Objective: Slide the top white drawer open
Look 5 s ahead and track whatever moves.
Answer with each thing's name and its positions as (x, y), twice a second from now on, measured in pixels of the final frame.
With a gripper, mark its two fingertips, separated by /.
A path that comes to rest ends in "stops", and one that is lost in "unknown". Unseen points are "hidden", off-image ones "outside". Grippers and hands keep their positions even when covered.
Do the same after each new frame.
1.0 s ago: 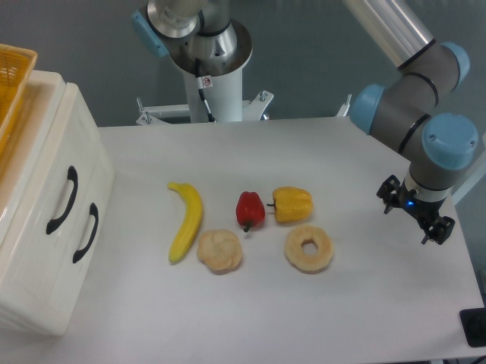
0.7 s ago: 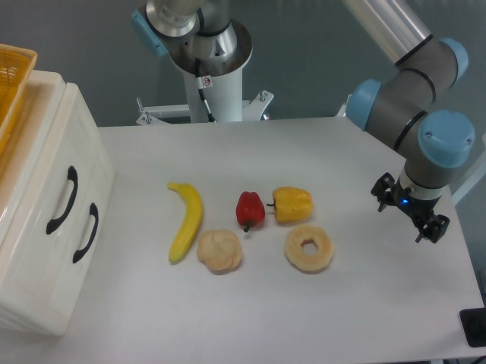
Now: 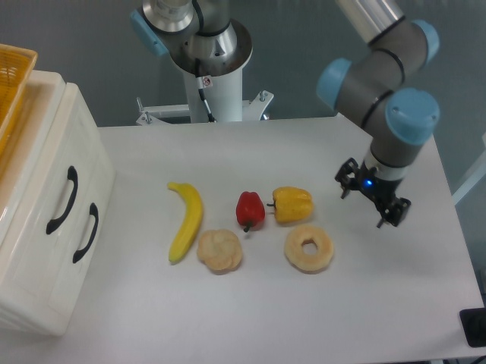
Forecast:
gripper: (378, 225)/(345, 198) (336, 226)/(300, 202) (268, 227)/(230, 204) (229, 222)/(184, 205) (177, 215)/(130, 203) (142, 215)/(94, 201) (120, 214)/(72, 198) (111, 214)/(64, 199) (112, 215)/(65, 200) (116, 216)/(69, 202) (126, 218)/(79, 204)

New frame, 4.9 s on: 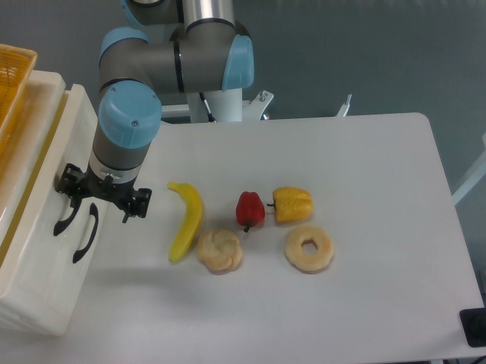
top white drawer: (34, 197) (41, 199) (47, 200) (51, 201) (57, 203) (63, 204) (68, 206) (72, 207) (75, 207) stops
gripper: (123, 218)/(76, 204) (138, 220)/(91, 207) (150, 220)/(102, 209) (157, 221)/(109, 210) (169, 222)/(121, 213) (178, 224)/(130, 216) (187, 225)/(140, 217) (198, 226)/(151, 218) (203, 222)/(157, 215) (200, 224)/(155, 216) (204, 226)/(158, 217)

